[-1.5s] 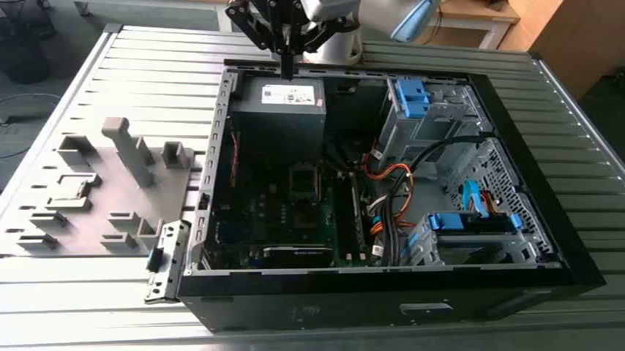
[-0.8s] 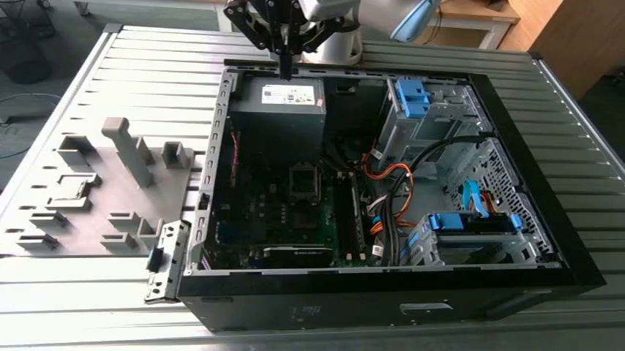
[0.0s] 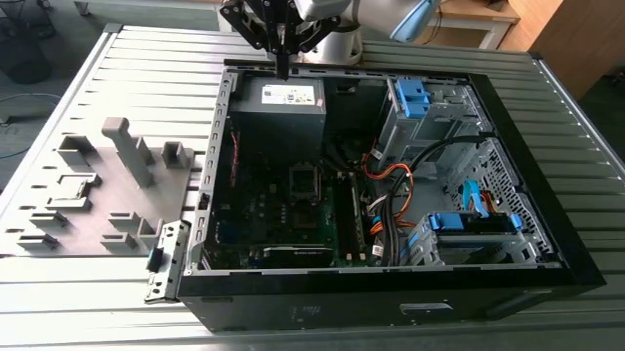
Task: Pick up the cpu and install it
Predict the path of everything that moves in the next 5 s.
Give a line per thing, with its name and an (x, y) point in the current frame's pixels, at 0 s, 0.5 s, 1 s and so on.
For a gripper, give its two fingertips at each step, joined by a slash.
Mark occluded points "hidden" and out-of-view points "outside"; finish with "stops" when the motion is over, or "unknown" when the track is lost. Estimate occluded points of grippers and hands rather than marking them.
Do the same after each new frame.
gripper: (284, 78)/(283, 78) (282, 78)/(281, 78) (281, 78)/(280, 78) (280, 78)/(279, 78) (278, 78)/(278, 78) (275, 78)/(275, 78) (271, 78)/(271, 78) (267, 78)/(267, 78) stops

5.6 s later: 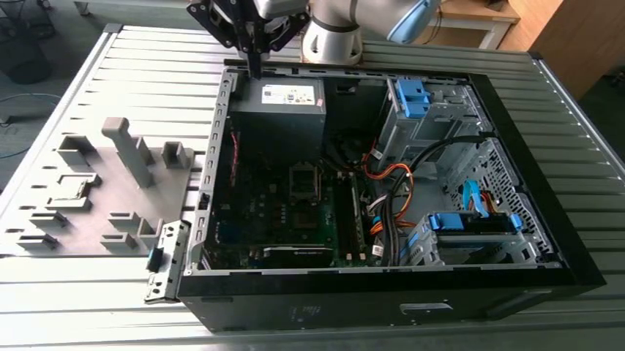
gripper: (258, 78)/(257, 78) (253, 78)/(253, 78) (249, 78)/(248, 78) (246, 78)/(245, 78) (244, 78)/(244, 78) (244, 78)/(243, 78) (242, 78)/(241, 78) (240, 78)/(239, 78) stops

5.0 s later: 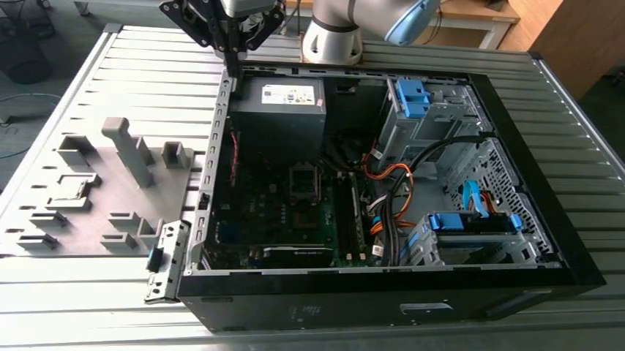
gripper: (236, 78)/(236, 78) (230, 78)/(230, 78) (222, 78)/(221, 78) (213, 79)/(213, 79) (204, 80)/(203, 80) (194, 80)/(194, 80) (184, 80)/(183, 80) (174, 81)/(174, 81) (165, 82)/(165, 82) (159, 82)/(158, 82) (151, 82)/(151, 82)

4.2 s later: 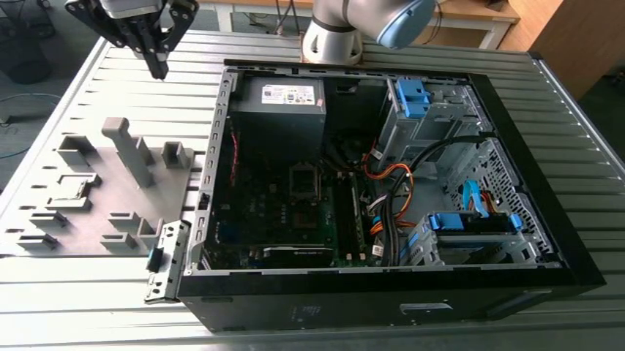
gripper: (162, 82)/(162, 82) (156, 82)/(155, 82) (148, 83)/(147, 83) (138, 83)/(138, 83) (129, 84)/(128, 84) (119, 86)/(118, 86) (108, 87)/(108, 87) (99, 89)/(99, 89) (91, 91)/(91, 91) (85, 93)/(84, 93) (80, 97)/(80, 97)

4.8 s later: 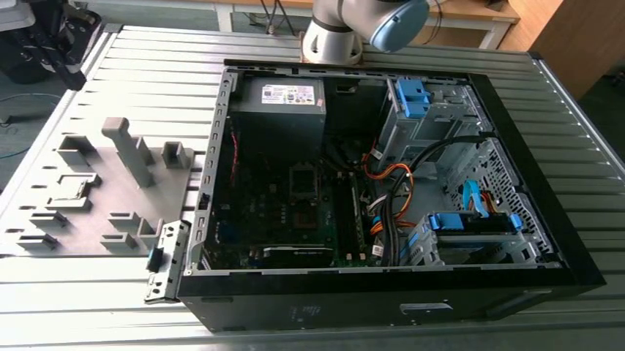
gripper: (82, 96)/(82, 96) (78, 100)/(78, 100) (76, 106)/(76, 106) (76, 113)/(76, 113) (77, 119)/(76, 119) (78, 121)/(77, 121) (78, 121)/(78, 121) (78, 122)/(78, 122) (76, 123)/(75, 123) (73, 126)/(72, 126) (72, 128)/(72, 128)

